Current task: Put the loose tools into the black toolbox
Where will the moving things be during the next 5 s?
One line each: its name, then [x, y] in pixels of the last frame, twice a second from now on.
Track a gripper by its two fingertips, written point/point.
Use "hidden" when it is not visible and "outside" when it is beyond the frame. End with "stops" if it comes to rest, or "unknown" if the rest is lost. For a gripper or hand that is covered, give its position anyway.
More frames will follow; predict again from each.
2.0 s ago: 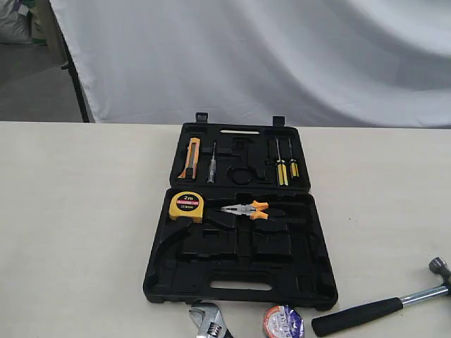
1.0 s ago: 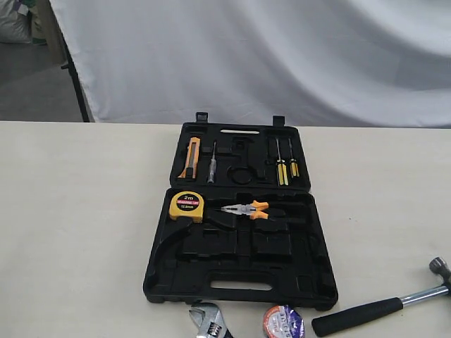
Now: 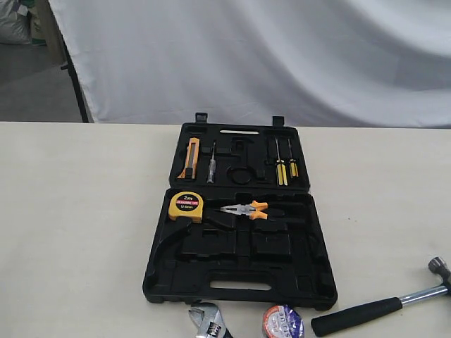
roll of electrical tape: [283, 324] [283, 324] [283, 324] [283, 324] [283, 324] [283, 324] [283, 324] [258, 309] [232, 222] hidden hidden
robot's right gripper: outside outside [405, 280]/[405, 280] outside/[311, 309] outside/[303, 317] outside/[311, 311] outside/[303, 317] outside/[275, 313] [205, 237]/[240, 212] [233, 161]/[262, 153] [231, 169]/[256, 161]

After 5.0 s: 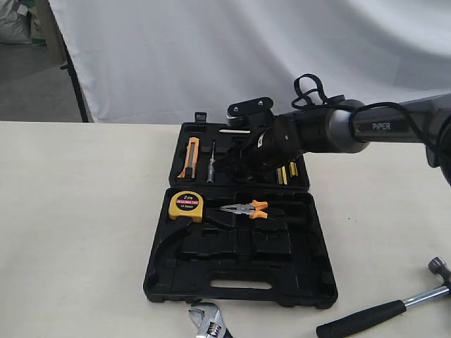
robot's right gripper: [231, 169]/[256, 161] [230, 167]/[255, 160] [230, 173]/[255, 166] [229, 174]/[257, 165] [221, 159]/[263, 147] [240, 157]/[247, 154] [244, 168]/[244, 168] [245, 158]/[246, 158] [246, 167]/[246, 167] [276, 175]/[276, 175] [222, 274]/[222, 274]

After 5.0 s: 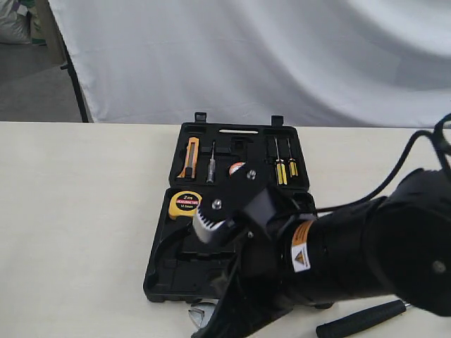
robot's right gripper: [222, 274]/[222, 274] [208, 330]/[222, 315] outside/[233, 315] outside/[239, 314] outside/[228, 322] outside outside outside/[177, 336] outside/[194, 323] outside outside

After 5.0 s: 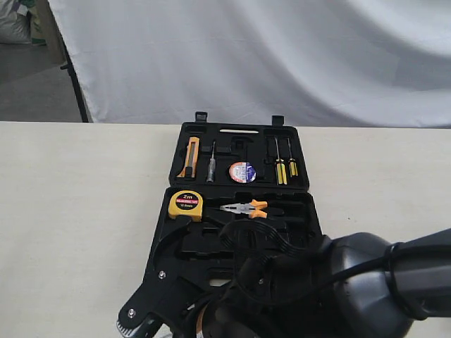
adjustable wrench: hidden hidden hidden hidden [257, 306] [268, 254] [258, 224] [255, 221] [252, 218] [248, 210] [245, 207]
black toolbox: [240, 215] [240, 215] [240, 215] [240, 215] [240, 215] [244, 210] [245, 209] stops
black-handled hammer: hidden [393, 306] [393, 306] [393, 306] [393, 306] [396, 295] stops
robot's right gripper: outside outside/[189, 327] outside outside/[204, 331] [211, 304]/[228, 258] [232, 222]/[250, 188] [224, 225]/[231, 192] [220, 231]/[223, 198] [216, 230]/[220, 199] [218, 215]/[218, 214] [221, 219]/[221, 219]

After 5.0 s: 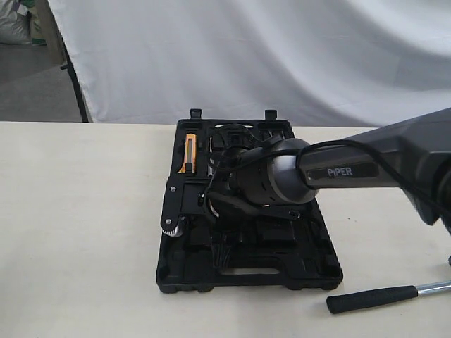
adjustable wrench: [245, 207] [245, 207] [244, 205] [244, 205] [244, 205] [244, 205] [246, 206] [254, 217] [254, 228] [260, 229] [264, 227]
robot's right gripper: [221, 219]/[221, 219] [219, 229]/[222, 206] [233, 140]/[243, 122] [220, 162]/[221, 161] [203, 197]/[221, 163] [207, 213]/[221, 178] [208, 208]/[218, 181] [217, 214]/[223, 193] [215, 230]/[220, 208] [226, 233]/[229, 210] [230, 237]/[231, 211]

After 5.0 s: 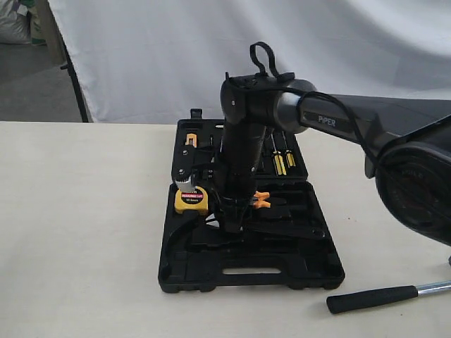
adjustable wrench: [264, 227] [262, 225] [259, 224] [256, 226] [256, 227] [256, 227] [256, 227] [256, 227] [255, 226] [253, 223] [253, 223]
robot's right gripper: [230, 237]/[231, 211] [230, 237]/[228, 211] [222, 234]/[223, 208] [218, 235]/[221, 209] [217, 235]/[221, 209] [215, 238]/[220, 207] [221, 182]/[227, 168] [263, 225]/[263, 225] [259, 234]/[259, 234] [256, 224]/[256, 224] [254, 223]/[254, 223]

